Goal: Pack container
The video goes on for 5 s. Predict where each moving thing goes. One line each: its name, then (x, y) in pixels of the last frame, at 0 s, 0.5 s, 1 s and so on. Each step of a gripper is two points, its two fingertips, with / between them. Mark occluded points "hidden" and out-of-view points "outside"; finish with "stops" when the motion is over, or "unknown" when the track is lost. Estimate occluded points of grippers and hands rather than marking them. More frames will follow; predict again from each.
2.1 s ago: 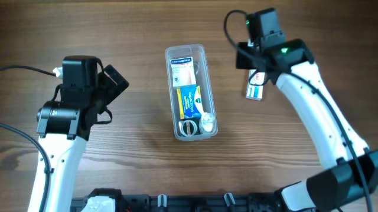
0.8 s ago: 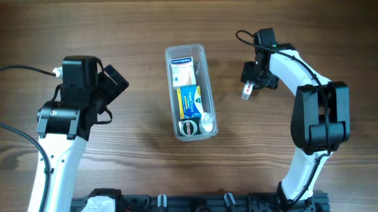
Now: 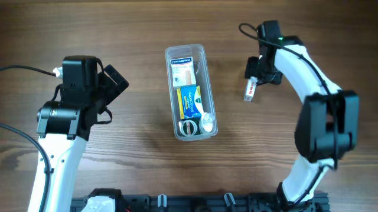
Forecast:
white Panadol box: (252, 85) (252, 85) (252, 85) (252, 85) (252, 85) (252, 85) (253, 85) (246, 82) (230, 76) (219, 92) (223, 97)
right gripper: (247, 77)/(273, 81) (249, 75)/(275, 81) (246, 81)/(272, 86) (246, 81)/(271, 86) (246, 80)/(271, 86) (246, 81)/(270, 86) (248, 82)/(263, 85) (242, 79)/(250, 81) (227, 73)/(235, 73) (218, 72)/(224, 72) (221, 76)/(233, 76)

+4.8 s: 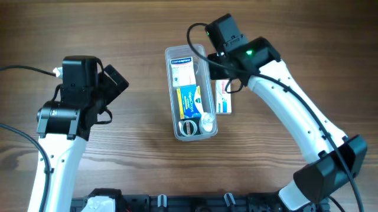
white Panadol box: (223, 97) (223, 97) (223, 97) (223, 97) (223, 97) (223, 97) (223, 97) (223, 97) (223, 97) (224, 96) (225, 87)
clear plastic container: (191, 92) (191, 92) (191, 92) (190, 92) (190, 92) (190, 92) (190, 92) (181, 94) stops
right gripper: (217, 74)/(222, 74) (229, 79)/(250, 81) (216, 96)/(240, 96) (213, 94)/(238, 94) (212, 90)/(240, 90) (215, 93)/(244, 93) (216, 100)/(244, 100) (206, 102)/(237, 102) (214, 97)/(238, 98) (217, 96)/(236, 97) (217, 88)/(234, 89)

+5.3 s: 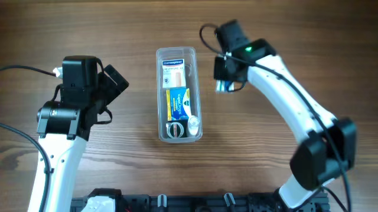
white Panadol box: (226, 74) (195, 68) (179, 77) (177, 89) (175, 100) (175, 107) (175, 110) stops
right gripper: (217, 75)/(235, 77) (187, 72)/(205, 72) (169, 82)/(188, 81) (169, 92)/(186, 91) (167, 102)/(184, 100) (167, 109)/(183, 107) (166, 110)/(185, 108) (187, 87)/(211, 86) (238, 72)/(270, 73) (323, 136)/(365, 135) outside

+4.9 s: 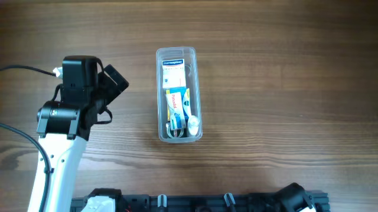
right gripper: outside outside outside (320, 161)/(352, 162) (227, 140)/(251, 116) (226, 131)/(252, 114) (225, 130)/(250, 115) (226, 128)/(251, 115) (236, 122)/(263, 112) (250, 114)/(279, 108) (250, 114)/(279, 108)

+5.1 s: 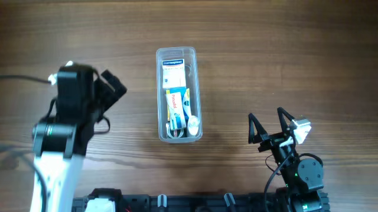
left gripper: (118, 91)/(90, 115) (122, 98)/(93, 115) (126, 106)/(97, 114) (130, 112)/(99, 114) (132, 113)/(100, 113) (131, 114)/(96, 112) (126, 112)/(90, 113) stops

